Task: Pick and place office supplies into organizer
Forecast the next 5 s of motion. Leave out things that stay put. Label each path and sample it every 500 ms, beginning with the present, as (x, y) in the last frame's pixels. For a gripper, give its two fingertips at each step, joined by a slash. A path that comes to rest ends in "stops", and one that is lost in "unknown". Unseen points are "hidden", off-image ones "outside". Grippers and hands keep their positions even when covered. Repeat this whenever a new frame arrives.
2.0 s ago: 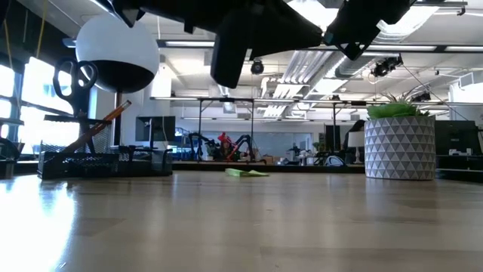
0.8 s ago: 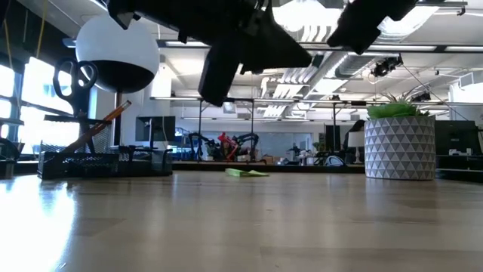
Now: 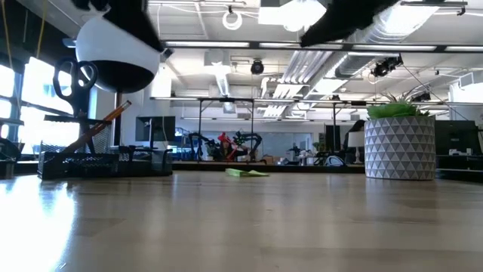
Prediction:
black-handled scissors: (78, 102) (78, 102) (72, 102) (63, 105) (53, 109) (50, 110) stops
robot's left gripper: (168, 46)/(168, 46) (122, 99)/(122, 99) (101, 107)/(101, 107) (98, 117)/(98, 117) (98, 116)/(99, 119) (98, 109)/(100, 117) (165, 58)/(166, 60) (192, 30)/(192, 31) (196, 28)/(196, 28) (192, 31)/(192, 31) (193, 31)/(193, 31)
robot's right gripper: (302, 44)/(301, 48) (278, 57)/(277, 61) (272, 60)/(270, 64) (266, 57)/(264, 61) (263, 51)/(261, 56) (262, 61)/(262, 65) (256, 137)/(259, 135) (257, 130)/(262, 132) (245, 160)/(250, 161) (253, 169)/(256, 169) (248, 166)/(250, 166)

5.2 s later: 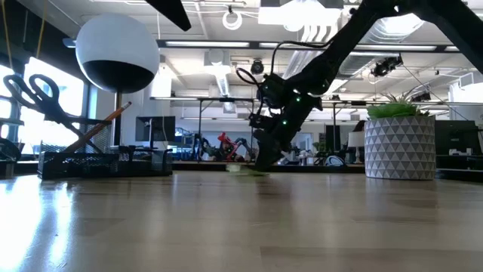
green sticky note pad: (246, 171) (247, 174) (248, 175) (249, 175) (249, 175) (245, 175) (241, 175) stops
robot's left gripper: (190, 32)/(190, 32) (189, 33)/(189, 33) (187, 34)/(187, 34) (181, 38)/(181, 38) (180, 38)/(180, 38) (181, 38)/(181, 38) (181, 38)/(181, 38) (178, 40)/(178, 40) (227, 32)/(227, 32) (234, 34)/(234, 34) (228, 43)/(228, 43)
robot's right gripper: (255, 173)/(256, 173) (252, 171)/(252, 171) (246, 164)/(246, 164) (260, 173)/(261, 174) (269, 173)/(273, 179) (264, 178)/(267, 181) (256, 178)/(256, 178) (247, 163)/(247, 163) (226, 111)/(226, 111) (258, 136)/(258, 136) (262, 171)/(259, 169)

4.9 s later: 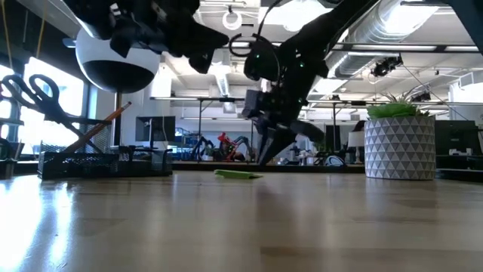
green sticky note pad: (237, 175) (237, 175) (237, 175) (237, 172) (227, 170) (214, 176) (214, 176) (207, 173) (184, 138) (160, 126) (145, 141)
robot's left gripper: (227, 41)/(227, 41) (224, 43)/(223, 43) (220, 48)/(220, 48) (222, 46)/(222, 46) outside outside (176, 5)/(176, 5) (176, 6)/(176, 5) (174, 9)/(174, 9) outside outside
robot's right gripper: (261, 165)/(259, 164) (253, 176)/(245, 170) (252, 180)/(244, 175) (251, 179)/(251, 179) (233, 131)/(233, 131) (220, 114)/(220, 113) (232, 181)/(220, 171) (228, 179)/(225, 177) (195, 136)/(195, 136) (163, 97)/(163, 96) (141, 126)/(141, 126)

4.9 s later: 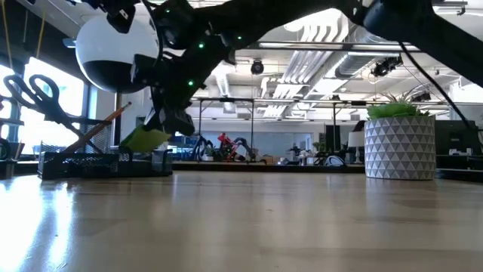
green sticky note pad: (145, 140) (145, 148) (143, 168) (143, 168) (142, 168) (140, 168) stops
robot's left gripper: outside (142, 1)/(142, 1) (142, 0)/(142, 0) (140, 4)/(140, 4) (140, 6)/(140, 6) (140, 8)/(140, 7) (139, 11)/(138, 11) (138, 12)/(138, 11) (137, 14)/(137, 14) (139, 11)/(139, 10) outside
robot's right gripper: (145, 128)/(145, 128) (146, 137)/(146, 137) (140, 139)/(140, 135) (146, 155)/(146, 151) (142, 179)/(142, 177) (142, 170)/(143, 167) (145, 172)/(146, 168) (131, 167)/(133, 164) (136, 176)/(138, 172) (182, 133)/(182, 133) (182, 115)/(182, 116)

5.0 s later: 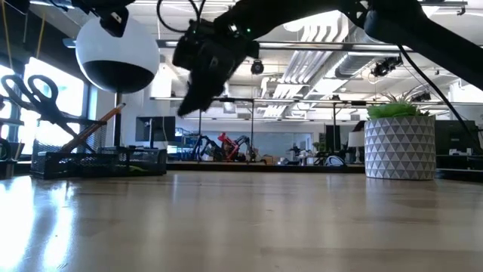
robot's left gripper: outside (123, 2)/(123, 2) (110, 30)/(110, 30) (105, 11)/(105, 11) outside (107, 9)/(107, 9) (107, 11)/(107, 11) (114, 46)/(114, 46) (114, 50)/(113, 50) stops
robot's right gripper: (182, 115)/(182, 116) (195, 104)/(195, 104) (218, 84)/(218, 84) (276, 54)/(276, 54) (335, 41)/(335, 41) (358, 70)/(358, 70) (361, 66)/(361, 66) (363, 91)/(363, 91) (361, 97)/(361, 97) stops

